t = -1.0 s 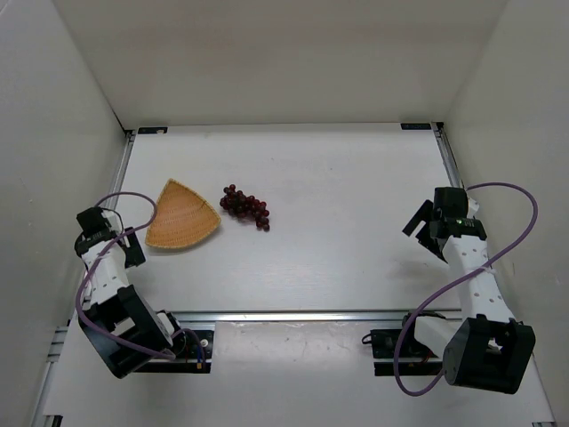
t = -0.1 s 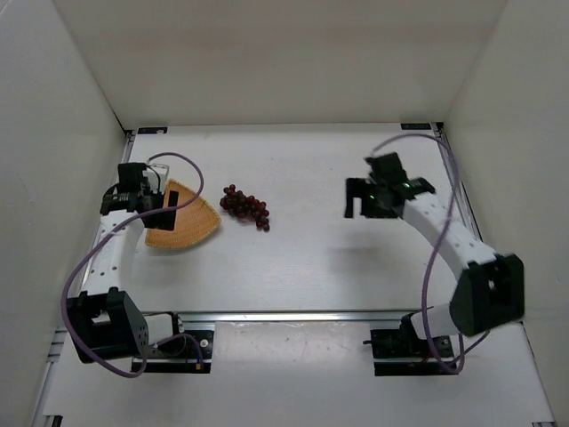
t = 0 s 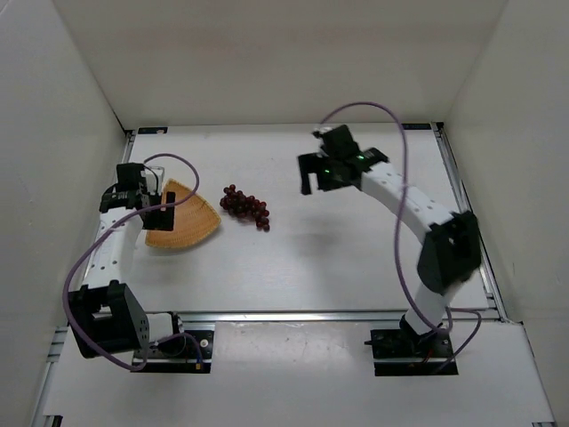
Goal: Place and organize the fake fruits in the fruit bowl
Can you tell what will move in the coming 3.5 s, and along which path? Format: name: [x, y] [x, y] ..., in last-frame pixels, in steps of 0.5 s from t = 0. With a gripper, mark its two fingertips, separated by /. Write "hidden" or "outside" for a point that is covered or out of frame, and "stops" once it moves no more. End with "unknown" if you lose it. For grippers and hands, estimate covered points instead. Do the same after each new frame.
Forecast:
bunch of dark red grapes: [245, 206] [245, 206] [239, 209] [219, 182] [193, 205] [179, 218] stops
left gripper: [169, 230]/[148, 229] [142, 235]/[113, 245] [146, 239]/[117, 249] [146, 239]/[117, 249] [145, 236]/[118, 247] [142, 232]/[114, 242] [132, 230]/[105, 237] [128, 230]/[103, 234]
right gripper: [306, 194]/[324, 189] [247, 204]/[263, 206] [247, 204]/[253, 204] [229, 179]/[236, 184] [195, 191]/[210, 203] [198, 179]/[221, 192] [335, 169]/[352, 174] [402, 222]/[416, 230]

